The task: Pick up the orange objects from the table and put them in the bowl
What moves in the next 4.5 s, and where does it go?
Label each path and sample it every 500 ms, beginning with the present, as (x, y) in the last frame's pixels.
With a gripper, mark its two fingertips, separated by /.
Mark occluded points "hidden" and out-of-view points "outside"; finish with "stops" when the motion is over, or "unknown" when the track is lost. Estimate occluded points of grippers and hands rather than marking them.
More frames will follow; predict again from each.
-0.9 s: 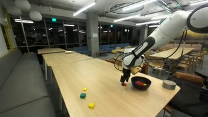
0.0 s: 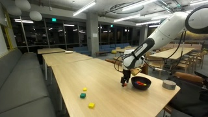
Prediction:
small orange block: (124, 84) (125, 84) (125, 84) (125, 82) (128, 78) (133, 77) (137, 78) (138, 81) stops
gripper: (127, 83)/(123, 87) (127, 83)/(123, 87) (126, 84)/(124, 86) (126, 82)/(124, 84) (128, 77)/(126, 79) (134, 77)/(131, 78) (138, 77)/(135, 79) (140, 77)/(135, 80) (149, 74)/(142, 76) (160, 70)/(153, 72)

